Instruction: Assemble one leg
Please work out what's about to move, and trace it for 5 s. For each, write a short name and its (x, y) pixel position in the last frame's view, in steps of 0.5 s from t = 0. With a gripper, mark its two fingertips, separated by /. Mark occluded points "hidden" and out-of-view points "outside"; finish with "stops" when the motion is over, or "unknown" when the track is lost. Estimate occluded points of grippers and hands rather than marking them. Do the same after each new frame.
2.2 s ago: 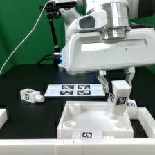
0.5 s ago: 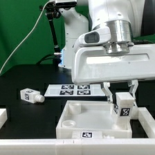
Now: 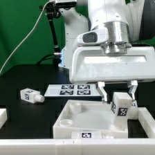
white square tabletop: (92, 120) (92, 120) (92, 120) (92, 120) (92, 120) (92, 120) (93, 120) (93, 120) (94, 120) (96, 120) (97, 121)
gripper: (112, 103)/(124, 102) (105, 89)/(134, 87) (113, 85)/(142, 80) (104, 81)/(132, 77) (108, 85)/(137, 82) (107, 101)/(136, 97) (106, 105)/(132, 101) (112, 104)/(125, 102) (113, 103)/(126, 103) (115, 102)/(127, 104) (117, 102)/(127, 106)

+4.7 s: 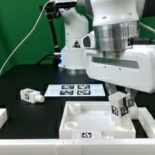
white table leg: (91, 138) (91, 138) (91, 138) (91, 138) (90, 138) (88, 138) stops
gripper: (117, 102)/(126, 105) (114, 100)/(132, 106) (109, 101)/(137, 104) (103, 104)/(133, 102) (105, 105)/(130, 101) (111, 104)/(124, 102) (114, 103)/(127, 103) (117, 102)/(126, 105) (116, 100)/(130, 106) (111, 101)/(137, 105) (109, 103)/(139, 103)

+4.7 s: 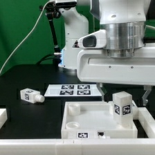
gripper: (109, 101)/(138, 104) (108, 103)/(138, 102) (112, 104)/(132, 102) (116, 103)/(129, 103) (118, 103)/(130, 104) (119, 102)/(127, 105) (117, 101)/(132, 107) (110, 102)/(139, 105) (109, 103)/(140, 102) (110, 104)/(135, 102) (116, 104)/(129, 103)

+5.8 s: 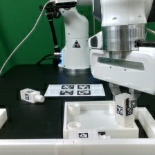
gripper: (120, 103)/(130, 106) (118, 102)/(132, 106) (113, 101)/(142, 104) (111, 103)/(142, 102) (110, 104)/(137, 101) (117, 104)/(130, 102) (120, 102)/(133, 104) (121, 102)/(130, 105) (119, 101)/(131, 105) (110, 100)/(138, 104) (110, 102)/(141, 103)

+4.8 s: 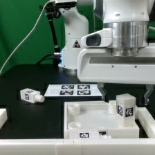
gripper: (109, 102)/(139, 104) (111, 103)/(140, 102) (117, 103)/(132, 102) (119, 103)/(132, 103) (119, 102)/(131, 104) (120, 101)/(128, 105) (116, 99)/(143, 104) (117, 101)/(147, 102) (114, 103)/(143, 101) (115, 104)/(133, 101) (118, 103)/(130, 102)

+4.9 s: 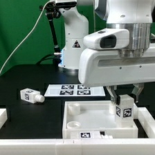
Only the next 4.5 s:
white table leg: (124, 112) (125, 112) (124, 112) (125, 112) (125, 112) (125, 112) (125, 112) (122, 113) (119, 113) (115, 114)
white square tabletop: (99, 120) (99, 120) (99, 121) (99, 121) (99, 121) (99, 121) (99, 121) (97, 120) (94, 119) (91, 119)
gripper: (118, 103)/(130, 102) (118, 103)/(131, 103) (118, 103)/(130, 105) (119, 102)/(129, 105) (111, 101)/(140, 105) (110, 104)/(141, 103) (109, 105)/(135, 102) (116, 105)/(129, 103) (116, 104)/(129, 104) (110, 104)/(123, 106)

